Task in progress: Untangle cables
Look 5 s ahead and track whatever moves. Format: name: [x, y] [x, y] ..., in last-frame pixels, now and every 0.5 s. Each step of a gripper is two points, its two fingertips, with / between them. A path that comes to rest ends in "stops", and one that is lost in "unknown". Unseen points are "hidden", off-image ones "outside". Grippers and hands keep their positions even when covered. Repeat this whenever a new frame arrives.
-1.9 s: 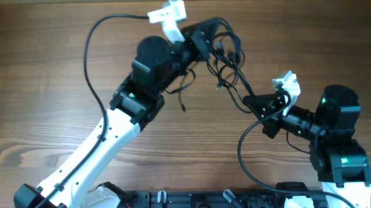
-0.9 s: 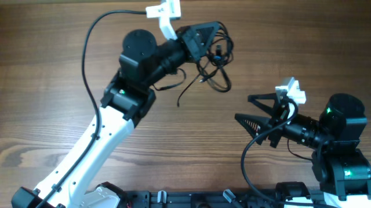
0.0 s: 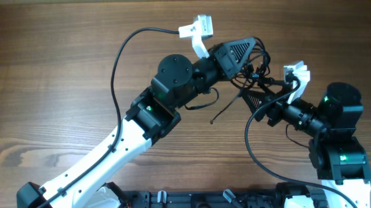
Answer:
tangled black cables: [248, 78] [249, 84] [233, 80] [225, 74] [218, 68] [210, 62] [215, 65] [220, 69] [220, 71] [229, 80] [232, 80]
robot's left gripper: [253, 42]/[253, 42] [262, 44]/[262, 44] [235, 36]/[235, 36] [234, 39]/[234, 39] [211, 20]/[211, 20] [209, 17]/[209, 17] [226, 26]/[226, 26] [241, 31]/[241, 31] [218, 22]/[218, 22] [236, 35]/[236, 35] [237, 30]/[237, 30]
robot's right gripper: [242, 90]/[258, 81] [245, 95]/[245, 95] [239, 102]/[239, 102] [241, 95]/[241, 95] [235, 115]/[237, 110] [242, 105]/[255, 97] [236, 111]/[249, 96] [242, 111]/[256, 104] [237, 106]/[249, 96] [235, 105]/[245, 94] [239, 108]/[252, 102]

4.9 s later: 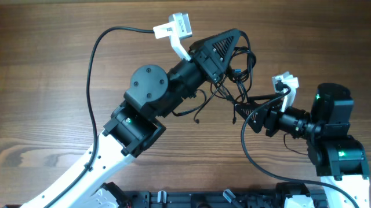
tangled black cables: [233, 80] [230, 82] [231, 86] [228, 84] [212, 72] [210, 70] [226, 80] [235, 87] [241, 93] [232, 89] [213, 81]
robot's left gripper: [237, 32]/[237, 32] [229, 35]/[229, 35] [235, 40]/[235, 40] [229, 34]/[229, 34] [183, 14]/[183, 14] [197, 18]/[197, 18] [231, 36]/[231, 36] [242, 44]/[242, 44] [251, 51]/[251, 51] [231, 42]/[231, 42] [185, 36]/[185, 36]
robot's right gripper: [237, 107]/[248, 100] [242, 103]/[255, 96] [238, 113]/[246, 99] [240, 111]/[240, 111] [240, 125]/[240, 125] [238, 118]/[253, 102] [236, 116]/[247, 98] [235, 117]/[246, 97] [237, 105]/[240, 99] [238, 106]/[238, 106] [240, 111]/[240, 111]

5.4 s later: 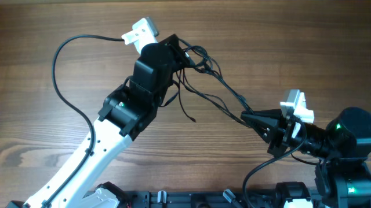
tangled black cables: [204, 80] [198, 79] [192, 79] [198, 86] [201, 89] [196, 78] [191, 66] [205, 87] [216, 106] [220, 116] [221, 119]
robot's left gripper: [174, 37]/[174, 37] [152, 36]/[152, 36] [152, 33]/[152, 33] [198, 44]/[198, 44] [161, 45]/[161, 45] [153, 23]/[154, 23] [184, 23]/[184, 23] [220, 48]/[220, 48] [237, 76]/[237, 76] [252, 91]/[252, 91] [252, 92]/[252, 92]
robot's right gripper: [242, 115]/[243, 115] [242, 115]/[243, 114] [240, 121]/[240, 121] [241, 124]/[241, 123] [241, 123]/[241, 122] [238, 130]/[243, 117] [242, 115]/[264, 99] [249, 97]/[272, 85] [245, 103]/[263, 88] [246, 107]/[246, 106] [241, 115]/[252, 97]

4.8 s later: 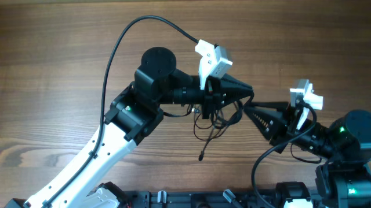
tangled black cables: [219, 118] [223, 120] [223, 121] [235, 103] [250, 96] [248, 101] [246, 102] [243, 100] [235, 97] [222, 91] [208, 85]
robot's left gripper: [252, 91]/[252, 92] [253, 96]/[253, 96] [253, 96]/[253, 101] [231, 70]/[246, 96] [237, 90]/[246, 118] [247, 86]/[256, 116] [253, 90]/[258, 105] [254, 97]/[254, 97] [240, 80]/[240, 80] [213, 63]/[213, 63] [198, 53]/[198, 53]
robot's right gripper: [245, 109]/[248, 104] [243, 110]/[250, 99] [246, 104]/[247, 103] [263, 90]/[263, 90] [274, 87]/[274, 87] [267, 90]/[267, 90] [265, 91]/[265, 91] [262, 88]/[262, 88] [261, 91]/[262, 91] [260, 92]/[261, 92] [249, 100]/[250, 100]

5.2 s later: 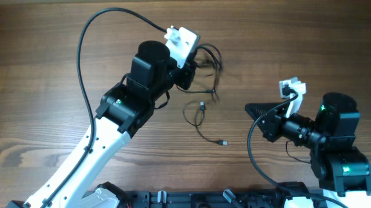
tangled black cables: [203, 82] [206, 70] [229, 79] [241, 88] [243, 92] [246, 94] [247, 95] [241, 93] [223, 87] [203, 80] [207, 69]
robot's left gripper: [194, 50]/[194, 50] [201, 50]/[202, 50] [232, 64]/[232, 64] [246, 77]/[246, 77] [248, 80]/[248, 80] [253, 88]/[254, 88] [255, 90]/[255, 90] [234, 72]/[234, 72] [198, 50]/[199, 50] [176, 30]/[176, 30] [183, 15]/[184, 15]
robot's right gripper: [246, 107]/[247, 107] [239, 108]/[253, 100] [240, 98]/[252, 93] [242, 96]/[254, 91] [246, 91]/[259, 87] [248, 89]/[258, 86] [253, 87]/[253, 87] [249, 90]/[249, 90] [241, 98]/[241, 97] [238, 106]/[238, 106] [237, 104]/[237, 104]

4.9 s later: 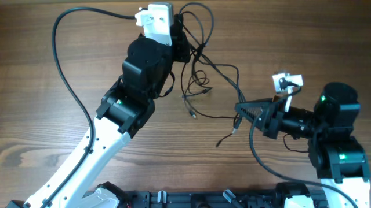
tangled black cables: [206, 70] [211, 64] [216, 58] [214, 50] [207, 74] [199, 109] stops
robot's left gripper: [180, 16]/[180, 16] [203, 20]/[204, 20] [209, 24]/[209, 24] [206, 15]/[206, 15] [193, 15]/[204, 22] [172, 45]/[205, 56] [129, 78]/[162, 76] [124, 81]/[157, 80] stops
robot's right gripper: [236, 106]/[237, 106] [238, 100]/[246, 100] [238, 98]/[251, 99] [246, 101]/[262, 100] [248, 102]/[267, 100] [249, 103]/[271, 103] [246, 105]/[272, 102] [228, 109]/[247, 105] [221, 103]/[238, 98] [212, 106]/[226, 101] [213, 102]/[213, 102]

